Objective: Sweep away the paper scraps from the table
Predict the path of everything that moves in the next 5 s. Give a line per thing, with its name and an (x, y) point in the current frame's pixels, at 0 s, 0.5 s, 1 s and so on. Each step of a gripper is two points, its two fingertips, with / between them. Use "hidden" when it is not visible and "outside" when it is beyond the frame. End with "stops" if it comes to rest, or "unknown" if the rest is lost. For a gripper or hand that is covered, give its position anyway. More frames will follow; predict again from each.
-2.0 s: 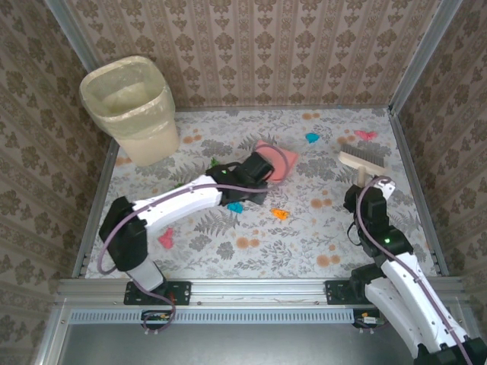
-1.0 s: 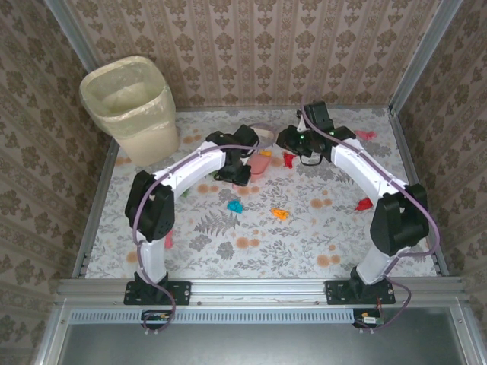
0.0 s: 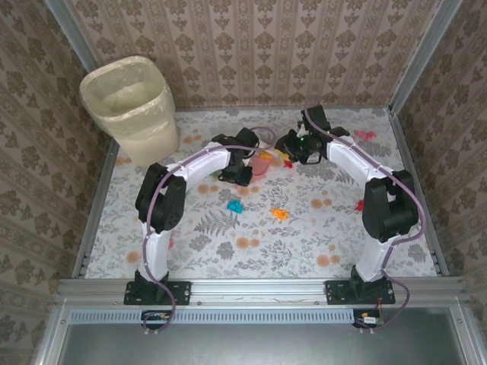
pink dustpan: (253, 166) (251, 167) (249, 167) (247, 157) (227, 138) (183, 112) (147, 87) (115, 63) (121, 62) (126, 62) (136, 55)
beige hand brush: (266, 148) (264, 150) (262, 149) (272, 141) (280, 145) (270, 170) (271, 169) (272, 168) (272, 167) (272, 167) (277, 165)
orange paper scrap: (265, 155) (259, 161) (253, 163) (250, 155) (231, 140) (191, 119) hidden hidden hidden hidden hidden
robot's left gripper: (238, 182)/(243, 184) (237, 184)/(241, 185) (234, 186)/(238, 187) (233, 177)/(238, 179) (222, 174)/(227, 174) (181, 146)/(185, 145) (143, 113)/(146, 110) (128, 87)/(129, 83) (134, 83)/(134, 78) (139, 80)/(137, 76) (136, 76)/(134, 73)
robot's right gripper: (276, 150)/(280, 154) (276, 156)/(279, 160) (275, 155)/(278, 160) (288, 149)/(291, 154) (310, 175)/(314, 177) (290, 197)/(295, 196) stops

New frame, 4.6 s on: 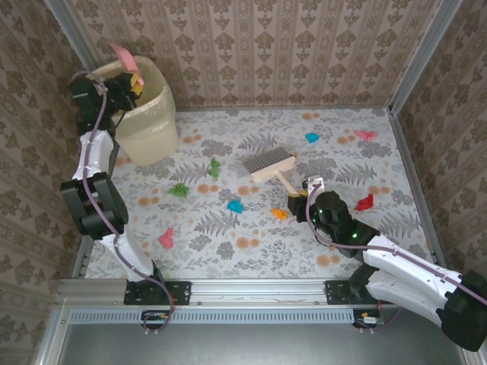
pink dustpan: (127, 62) (138, 53) (149, 44) (166, 47) (203, 96) (241, 145) (264, 177) (267, 179) stops
beige hand brush: (272, 167) (278, 165) (283, 162) (291, 161) (313, 162) (335, 164) (335, 157) (312, 142) (303, 141) (295, 142) (289, 147)
robot's left gripper: (139, 80)/(137, 76) (135, 76)/(132, 72) (127, 65)/(124, 61) (180, 69)/(180, 65) (232, 128)/(235, 126) (246, 182)/(251, 184) (244, 193)/(247, 195) (245, 191)/(249, 194) stops
robot's right gripper: (290, 195)/(295, 193) (289, 195)/(295, 194) (290, 195)/(296, 193) (301, 191)/(307, 190) (318, 187)/(324, 188) (338, 191)/(344, 193) (336, 178)/(341, 181) (319, 156)/(323, 161) (305, 147)/(308, 152) (303, 147)/(306, 152) (299, 153)/(301, 158)

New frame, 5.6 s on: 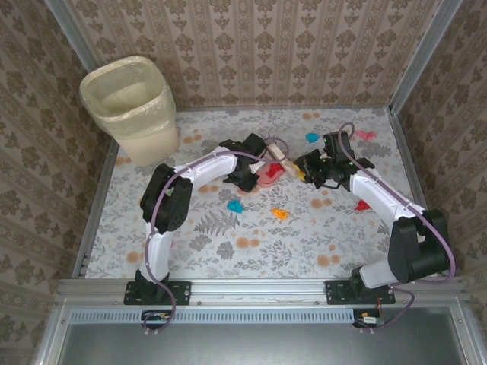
pink dustpan: (267, 175) (268, 174) (266, 168) (256, 158) (247, 148) (223, 129) (177, 97) (132, 65) (122, 56) (120, 52) (123, 58)
beige hand brush: (281, 157) (282, 160) (286, 161) (289, 162) (293, 162) (292, 163) (285, 164) (279, 165) (276, 167) stops
red paper scrap: (274, 170) (273, 170) (270, 165) (259, 157) (249, 150) (224, 134) (178, 108) (132, 81) hidden hidden hidden
robot's left gripper: (245, 186)/(248, 188) (245, 186)/(248, 189) (248, 184)/(252, 186) (249, 178)/(252, 180) (240, 171)/(244, 172) (217, 158)/(222, 159) (189, 131)/(193, 130) (146, 99)/(149, 96) (138, 83)/(139, 79) (138, 74)/(137, 70) (140, 76)/(138, 72)
robot's right gripper: (293, 167)/(296, 172) (295, 173)/(299, 178) (304, 171)/(308, 175) (324, 173)/(328, 176) (322, 184)/(327, 186) (299, 192)/(305, 192) (296, 193)/(301, 193) (291, 191)/(296, 191) (289, 193)/(294, 192) stops

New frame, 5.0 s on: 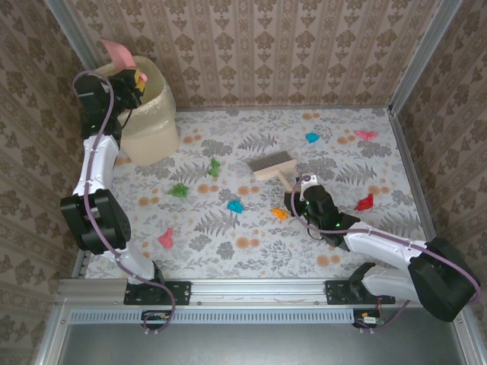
pink dustpan: (123, 58) (135, 48) (177, 51) (201, 116) (164, 150) (149, 165) (148, 167) (160, 169) (193, 172) (215, 185) (227, 201)
beige hand brush: (275, 168) (274, 169) (275, 168) (261, 170) (214, 199) (199, 215) (206, 221) (221, 215) (251, 190) (266, 169) (268, 158)
pink paper scrap: (166, 238) (166, 238) (166, 238) (166, 238) (166, 238) (173, 233) (186, 224) (207, 208) (242, 182) hidden (260, 162)
blue paper scrap: (235, 206) (235, 206) (235, 206) (235, 206) (235, 206) (235, 206) (235, 205) (242, 201) (260, 193) (268, 189) (268, 188)
robot's left gripper: (140, 76)/(138, 72) (152, 70)/(150, 66) (188, 81)/(188, 77) (206, 146)/(209, 144) (165, 190)/(169, 188) (147, 201)/(152, 199) (144, 203)/(148, 201) (165, 201)/(169, 200) (194, 203)/(198, 202) (206, 213)/(210, 213) (208, 225)/(213, 226)
robot's right gripper: (287, 193)/(293, 192) (287, 194)/(293, 193) (288, 193)/(293, 192) (279, 196)/(285, 194) (249, 217)/(253, 212) (208, 232)/(210, 226) (215, 239)/(218, 233) (252, 226)/(256, 221) (274, 206)/(279, 204) (284, 184)/(289, 185) (282, 173)/(286, 175)

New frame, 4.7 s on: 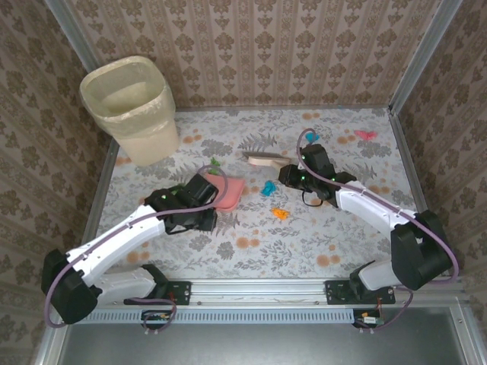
pink dustpan: (221, 193) (230, 204) (234, 204) (232, 203) (230, 203) (231, 203) (229, 201) (229, 198) (233, 196) stops
beige hand brush: (267, 161) (268, 156) (271, 156) (275, 159) (277, 160) (276, 159) (277, 162) (278, 155) (272, 153) (261, 157) (250, 170)
pink paper scrap: hidden (260, 162) (260, 162) (260, 162) (260, 162) (260, 162) (260, 162) (260, 162) (259, 164) (256, 168) (243, 183)
robot's left gripper: (207, 220)/(211, 221) (212, 226)/(216, 228) (218, 226)/(222, 227) (216, 225)/(233, 232) (207, 233)/(226, 240) (217, 230)/(226, 233) (218, 229)/(223, 231) (216, 220)/(222, 221) (223, 218)/(229, 220) (222, 218)/(227, 220) (219, 221)/(224, 222)
robot's right gripper: (281, 175)/(286, 177) (283, 171)/(287, 173) (286, 171)/(291, 173) (290, 176)/(294, 178) (292, 179)/(297, 181) (291, 177)/(296, 178) (291, 177)/(296, 178) (293, 171)/(299, 172) (283, 160)/(288, 163) (272, 168)/(276, 171) (264, 181)/(268, 184)

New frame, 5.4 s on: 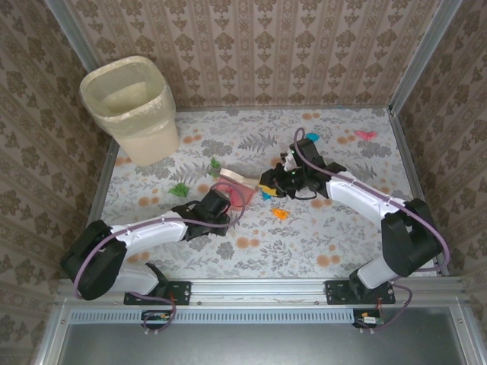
pink dustpan: (233, 194) (233, 193) (228, 194) (229, 187) (225, 167) (211, 130) (182, 90) (157, 68) (140, 58) (126, 49) (126, 49)
beige hand brush: (242, 179) (263, 163) (297, 167) (308, 161) (305, 166) (299, 169) (293, 170) (290, 171) (287, 172) stops
pink paper scrap: (232, 195) (232, 195) (229, 197) (225, 189) (213, 170) (197, 137) (171, 101) hidden hidden hidden hidden
robot's left gripper: (219, 220)/(224, 222) (218, 219)/(223, 221) (215, 220)/(220, 222) (216, 217)/(221, 219) (215, 203)/(220, 204) (204, 165)/(211, 165) (185, 125)/(191, 122) (164, 87)/(167, 82) (141, 68)/(140, 61) (143, 73)/(140, 67) (143, 71)/(140, 65)
robot's right gripper: (259, 185)/(263, 189) (281, 178)/(285, 180) (308, 193)/(313, 194) (315, 191)/(321, 192) (313, 193)/(319, 194) (308, 193)/(313, 193) (304, 194)/(309, 194) (301, 193)/(306, 194) (299, 194)/(304, 194) stops

